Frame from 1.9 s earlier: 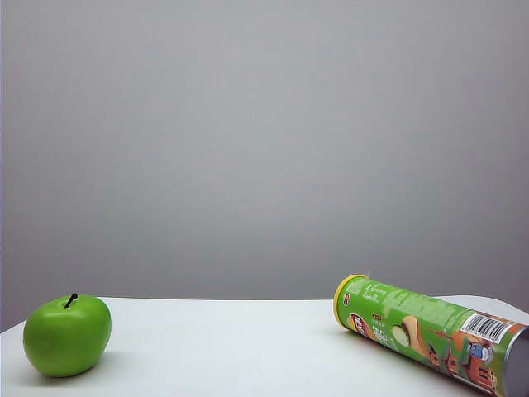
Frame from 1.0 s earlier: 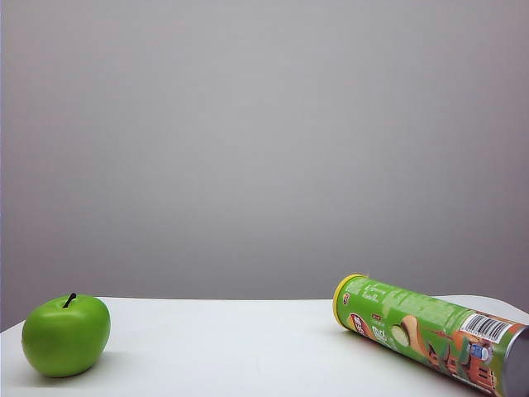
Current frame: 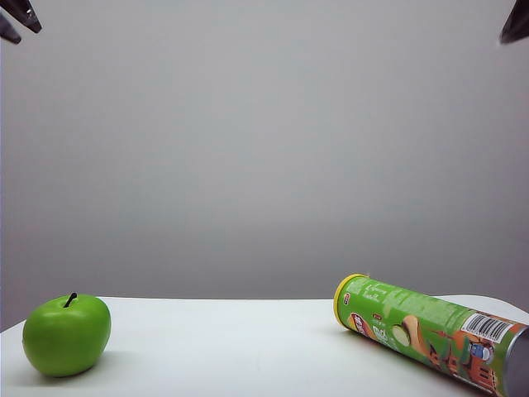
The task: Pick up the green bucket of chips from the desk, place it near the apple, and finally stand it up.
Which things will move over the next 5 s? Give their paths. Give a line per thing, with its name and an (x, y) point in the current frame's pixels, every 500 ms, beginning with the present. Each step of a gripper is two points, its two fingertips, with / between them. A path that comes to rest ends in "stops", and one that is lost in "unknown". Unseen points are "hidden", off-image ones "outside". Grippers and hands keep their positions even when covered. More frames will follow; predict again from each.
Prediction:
green chips can with yellow lid: (435, 334) (435, 334) (435, 334) (435, 334) (435, 334) (437, 334) (430, 330) (372, 251) (283, 169) (213, 217) (192, 249)
robot's left gripper: (27, 47)/(45, 36) (10, 113)/(72, 83) (29, 110)/(92, 78) (101, 93)/(144, 42) (135, 62)/(165, 21) (141, 70)/(171, 33) (136, 76)/(168, 43) (136, 73)/(170, 43) (109, 44)/(152, 20) (65, 47)/(114, 20) (55, 31)/(106, 1)
robot's right gripper: (498, 40)/(499, 40) (443, 128)/(474, 138) (405, 175)/(451, 187) (404, 265)/(452, 275) (390, 308)/(435, 313) (390, 354)/(436, 355) (397, 357)/(437, 354) (336, 257)/(364, 262) (236, 149)/(259, 163) (163, 203)/(198, 208) (134, 235)/(175, 237)

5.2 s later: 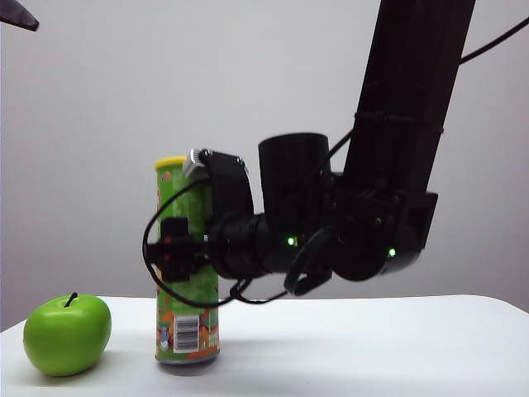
robot's left gripper: (43, 32)/(94, 1) outside outside outside outside outside outside outside outside outside outside
robot's right gripper: (142, 252)/(183, 251) (142, 256)/(183, 256) (134, 267)/(190, 266) (146, 248)/(201, 258) (165, 271)/(223, 281) (231, 155)/(288, 183) (368, 55)/(432, 89) outside outside outside outside

